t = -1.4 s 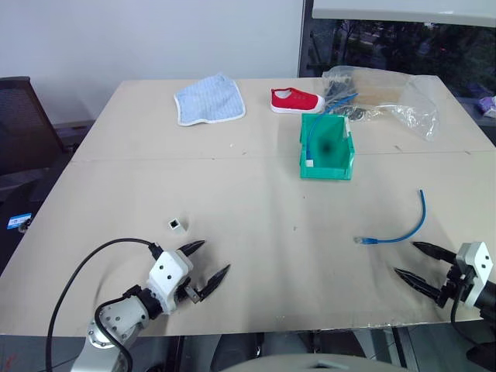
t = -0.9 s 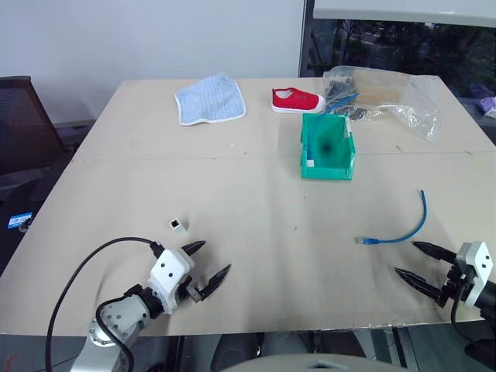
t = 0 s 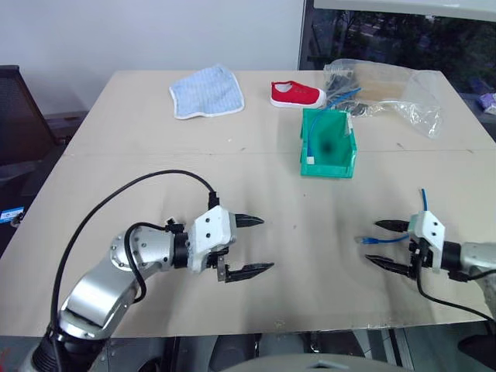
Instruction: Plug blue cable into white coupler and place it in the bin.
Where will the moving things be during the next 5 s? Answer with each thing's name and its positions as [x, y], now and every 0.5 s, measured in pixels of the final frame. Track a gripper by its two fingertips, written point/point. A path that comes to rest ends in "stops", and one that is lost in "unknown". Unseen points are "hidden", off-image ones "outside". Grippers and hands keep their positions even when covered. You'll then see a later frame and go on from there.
blue cable: [402, 229] [387, 224] [368, 216] [349, 209] [347, 209] [352, 206] [371, 194] [380, 198] [386, 195] [383, 186] [381, 185]
left gripper: [264, 222]/[274, 264] [270, 218]/[278, 258] [274, 210]/[283, 245] [279, 202]/[288, 233] [299, 209]/[302, 230] [312, 216]/[314, 223] [334, 207]/[335, 211] [333, 214]/[334, 217] [312, 208]/[320, 229] [187, 204]/[217, 212] [161, 227]/[195, 224]
right gripper: [374, 223]/[364, 256] [365, 216]/[356, 249] [360, 207]/[352, 240] [356, 198]/[347, 231] [376, 212]/[360, 245] [373, 226]/[356, 253] [348, 215]/[338, 228] [341, 209]/[337, 215] [344, 204]/[341, 208] [342, 195]/[339, 199] [341, 195]/[338, 200]

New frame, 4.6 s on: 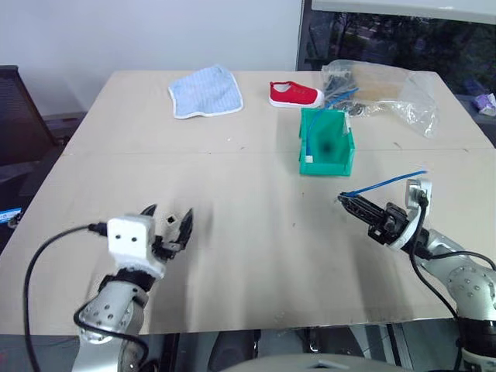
blue cable: [382, 184] [381, 185] [379, 182] [368, 170] [355, 165] [353, 161] [354, 159] [350, 150] [339, 150] [349, 133] [370, 81]
white coupler: [173, 223] [175, 222] [196, 214] [274, 192] [298, 197] [308, 199] [310, 199] [311, 198] [309, 194] [316, 187] [332, 139]
left gripper: [157, 204]/[192, 208] [163, 225]/[193, 222] [191, 211]/[206, 210] [271, 189]/[282, 194] [298, 193]/[304, 201] [310, 195]/[314, 203] [311, 195]/[315, 203] [312, 194]/[316, 202] [308, 190]/[315, 198] [307, 181]/[327, 199] [290, 144]/[307, 167]
right gripper: [341, 193]/[338, 197] [341, 195]/[337, 200] [337, 193]/[333, 198] [322, 189]/[318, 195] [311, 189]/[306, 195] [310, 189]/[305, 195] [312, 188]/[308, 193] [314, 184]/[309, 190] [314, 181]/[308, 186] [321, 176]/[315, 180] [337, 124]/[332, 129]

